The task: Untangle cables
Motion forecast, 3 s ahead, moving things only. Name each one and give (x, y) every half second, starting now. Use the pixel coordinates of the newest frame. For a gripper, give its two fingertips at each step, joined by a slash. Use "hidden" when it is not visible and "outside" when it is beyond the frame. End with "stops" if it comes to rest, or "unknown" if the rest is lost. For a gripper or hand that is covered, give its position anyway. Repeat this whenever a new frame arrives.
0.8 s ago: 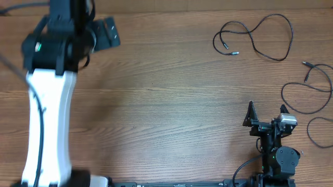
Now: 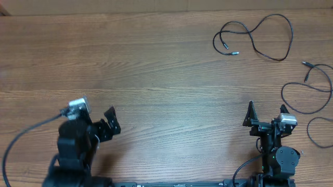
robot's left gripper: (84, 117)/(112, 109) (88, 123)/(114, 117) (85, 116)/(110, 108) (82, 113)/(108, 106) (87, 111)/(115, 109) stops

